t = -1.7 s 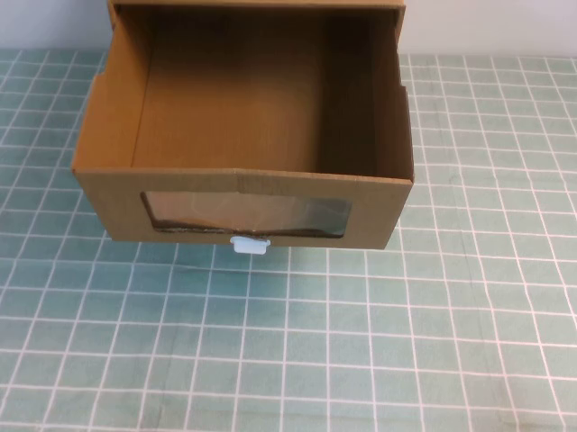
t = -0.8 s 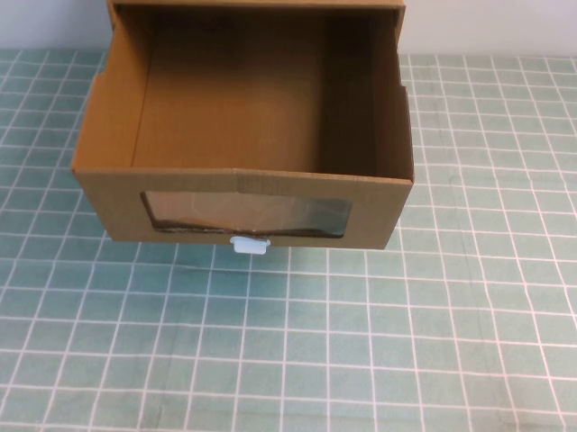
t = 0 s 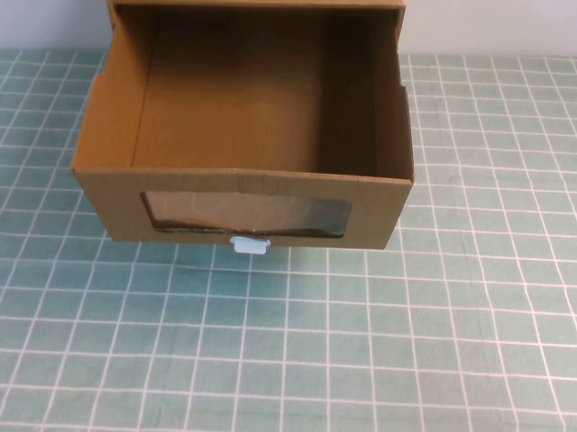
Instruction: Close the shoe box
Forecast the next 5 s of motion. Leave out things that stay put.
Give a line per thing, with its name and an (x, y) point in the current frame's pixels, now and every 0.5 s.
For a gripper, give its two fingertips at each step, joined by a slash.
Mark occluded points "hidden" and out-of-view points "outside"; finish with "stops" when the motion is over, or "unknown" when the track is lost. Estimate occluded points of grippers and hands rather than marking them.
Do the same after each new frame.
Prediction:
brown cardboard shoe box drawer with window: (245, 129) (245, 129) (245, 129) (245, 129) (245, 129) (245, 129) (245, 129) (245, 129) (252, 123) (254, 106) (255, 87)
right gripper: outside outside outside outside outside (334, 222)/(339, 211) (296, 260)/(299, 249) (240, 312)/(241, 301) (238, 252)/(241, 243) (245, 199)/(249, 192) (250, 155)/(254, 149)

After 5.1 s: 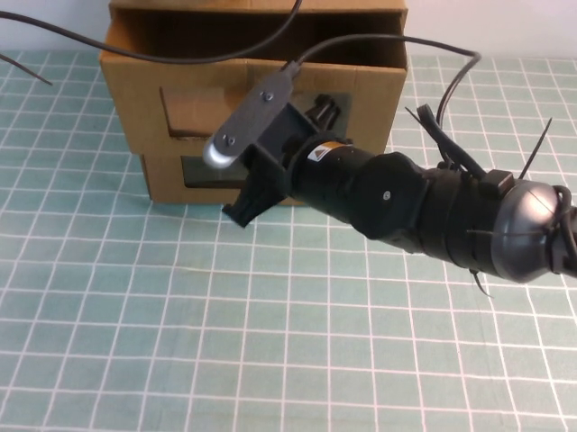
brown cardboard shoe box drawer with window: (255, 84) (257, 78) (259, 75) (258, 70) (257, 62) stops
right gripper: (251, 147)/(255, 140) (253, 129)/(257, 122) (250, 117)/(254, 111) (231, 106)/(235, 98) (213, 91)/(216, 83) outside outside outside outside outside outside

